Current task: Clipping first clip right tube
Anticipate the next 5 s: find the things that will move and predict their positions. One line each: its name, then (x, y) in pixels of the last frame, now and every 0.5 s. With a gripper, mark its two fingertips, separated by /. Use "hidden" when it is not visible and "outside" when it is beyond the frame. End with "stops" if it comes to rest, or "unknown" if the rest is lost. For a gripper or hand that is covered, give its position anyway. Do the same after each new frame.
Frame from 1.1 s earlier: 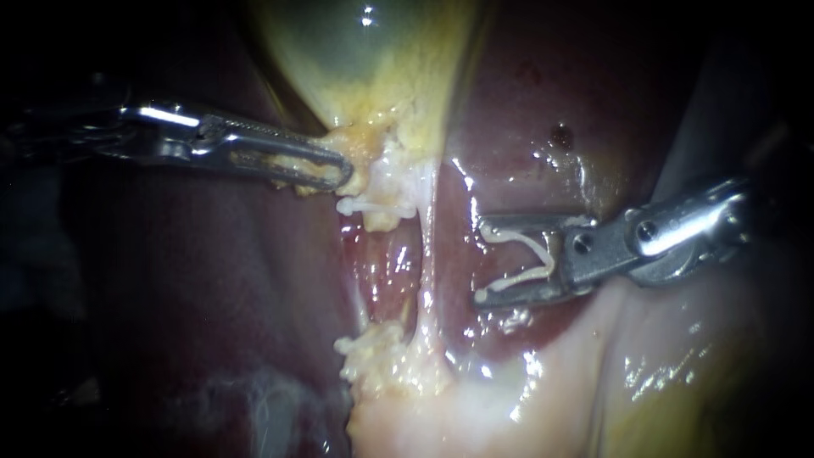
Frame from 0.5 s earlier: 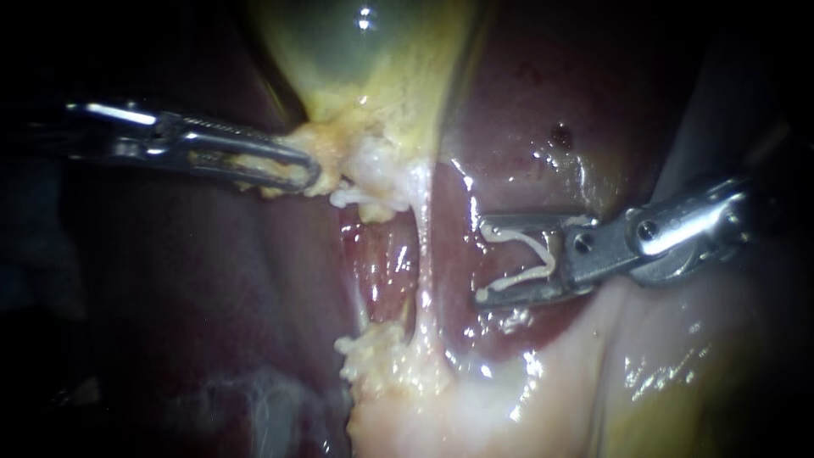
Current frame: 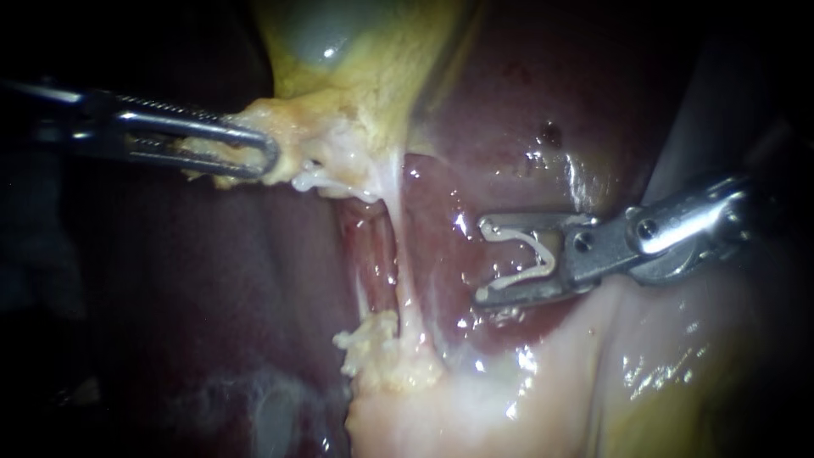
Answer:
white surgical clip: (521, 261) (485, 295) (440, 302) (410, 300) (389, 297) (377, 302) (366, 309) (374, 312) (411, 312) (446, 316) (414, 318)
thin pink tube: (403, 261) (407, 262) (402, 261) (390, 258) (379, 256) (368, 257) (360, 260) (367, 261) (394, 261) (406, 262) (401, 263)
left gripper: (277, 156)/(271, 145) (284, 164)/(277, 153) (285, 167)/(279, 155) stops
right gripper: (481, 223)/(476, 299) (445, 262)/(439, 333) (407, 274)/(397, 336) (381, 272)/(368, 333) (360, 271)/(345, 331) (347, 274)/(333, 336) (334, 281)/(322, 343) (341, 285)/(330, 346) (379, 284)/(369, 345) (412, 290)/(404, 347) (382, 291)/(370, 350)

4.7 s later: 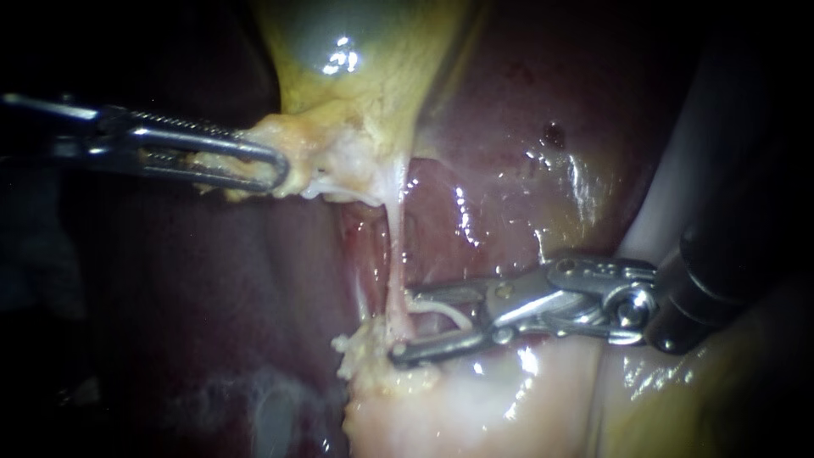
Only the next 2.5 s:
white surgical clip: (435, 324) (399, 314) (384, 329) (371, 344) (364, 350) (362, 346)
thin pink tube: (397, 263) (404, 263) (393, 267) (383, 272) stops
right gripper: (401, 294)/(392, 356) (369, 289)/(356, 346) (350, 303)/(340, 362) (334, 317)/(327, 378) (327, 323)/(320, 382) (327, 319)/(319, 374)

